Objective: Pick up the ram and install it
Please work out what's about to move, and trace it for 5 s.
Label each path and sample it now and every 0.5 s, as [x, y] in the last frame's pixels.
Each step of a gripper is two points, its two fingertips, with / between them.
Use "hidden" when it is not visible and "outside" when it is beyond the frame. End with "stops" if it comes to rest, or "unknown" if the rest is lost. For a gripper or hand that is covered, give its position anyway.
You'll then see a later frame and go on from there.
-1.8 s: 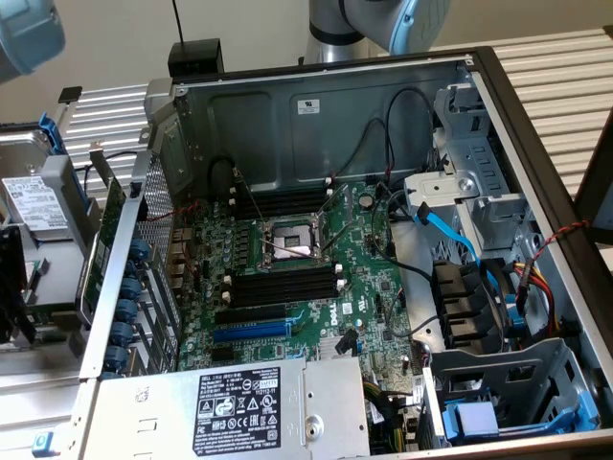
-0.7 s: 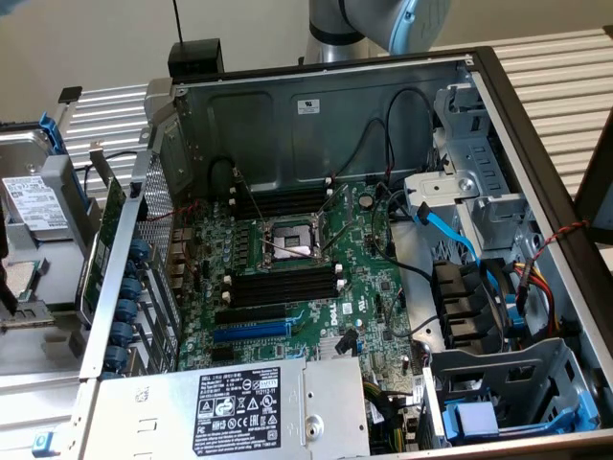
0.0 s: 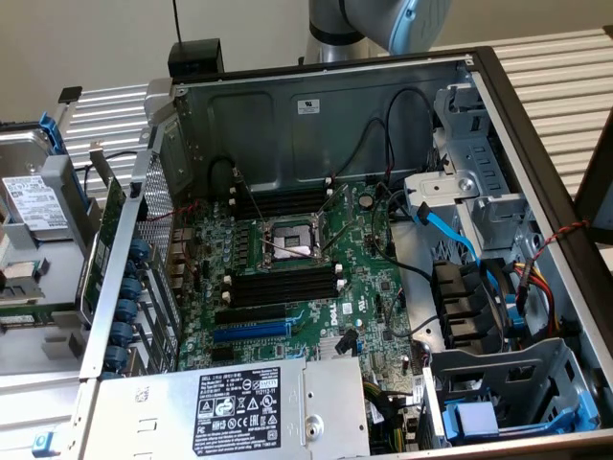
green RAM stick: [0, 289] [0, 269] [0, 249] [0, 228] [0, 204] [0, 179] [0, 160] [3, 148] [19, 142] [40, 137] [63, 134]
black robot gripper: [0, 288]/[2, 283] outside outside outside outside outside [6, 155]/[8, 149] [16, 151]/[18, 144] [34, 143]/[37, 136] [57, 138]/[60, 131] [82, 135]/[85, 128]

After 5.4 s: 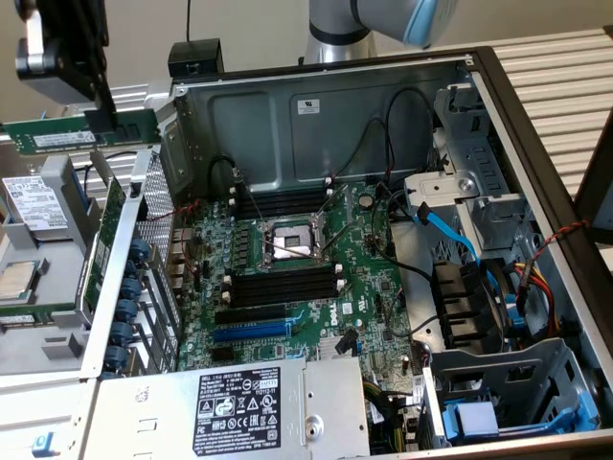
green RAM stick: [82, 132] [103, 130] [124, 127] [147, 124] [169, 122] [191, 117] [212, 110] [232, 103] [252, 97] [271, 92] [288, 89]
black robot gripper: [102, 132]/[105, 126] [123, 129]/[125, 123] [144, 126]/[146, 119] [167, 123]/[169, 116] [190, 119]/[191, 112] [212, 114]/[213, 108] [233, 108]/[233, 101] [253, 101]/[253, 95] [273, 95]/[274, 89] [293, 90]/[293, 84] [310, 88]/[310, 82]

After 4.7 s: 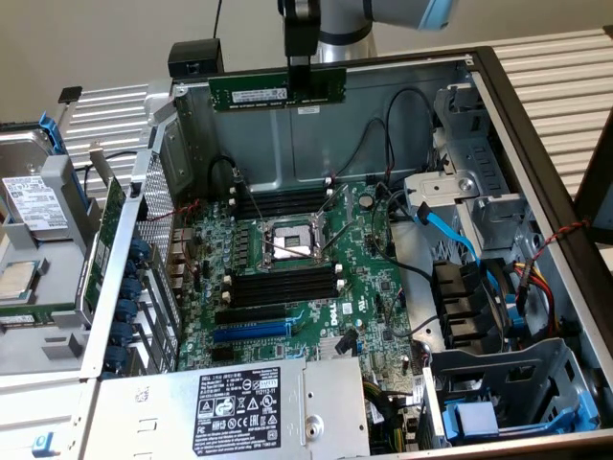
green RAM stick: [278, 90] [295, 89] [301, 94] [301, 103] [295, 113] [290, 124] [284, 134] [278, 145] [271, 155] [267, 164] [268, 172]
black robot gripper: [300, 88]/[300, 82] [317, 87]/[316, 82] [323, 93]/[322, 87] [323, 102]/[322, 96] [317, 112]/[316, 106] [310, 123]/[310, 117] [304, 133]/[304, 128] [297, 143]/[297, 137] [291, 153]/[291, 147] [286, 163]/[286, 157] [286, 170]/[286, 164]

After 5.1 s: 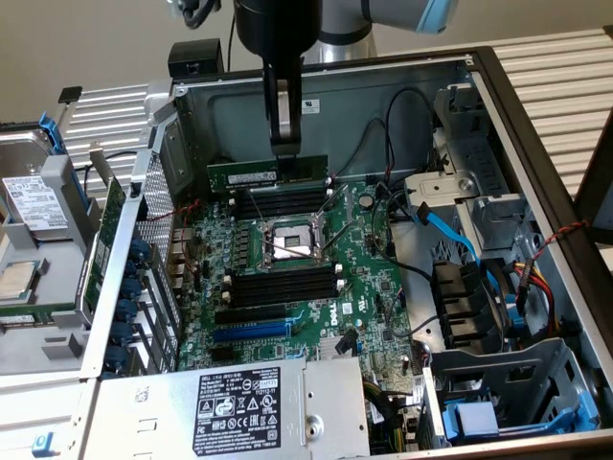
green RAM stick: [268, 173] [269, 182] [271, 191] [272, 200] [273, 208] [274, 219] [274, 228] [276, 234] [276, 239] [277, 244] [277, 248]
black robot gripper: [286, 172]/[286, 166] [288, 181]/[288, 175] [289, 190]/[289, 184] [289, 199]/[289, 193] [290, 207]/[290, 202] [291, 218]/[291, 212] [292, 227]/[292, 221] [293, 233]/[293, 228] [293, 238]/[293, 233] [294, 243]/[294, 237] [294, 247]/[294, 241]

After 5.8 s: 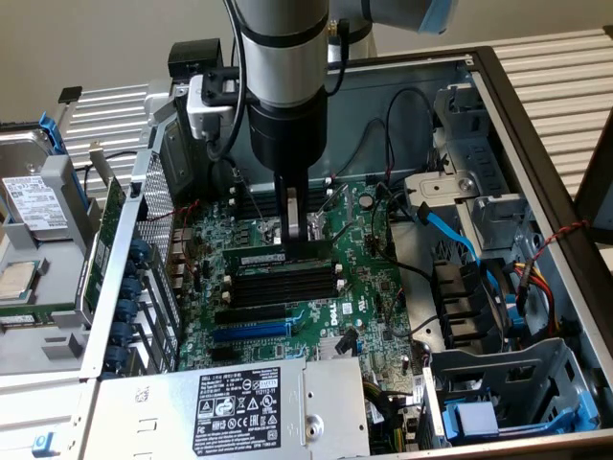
green RAM stick: [278, 255] [279, 258] [279, 261] [280, 264] [281, 267] [282, 270] [282, 271] [282, 272] stops
black robot gripper: [295, 254]/[295, 248] [296, 257]/[296, 252] [297, 261]/[297, 255] [298, 264]/[298, 258] [299, 267]/[299, 261] [299, 270]/[299, 264] [299, 271]/[299, 266] stops

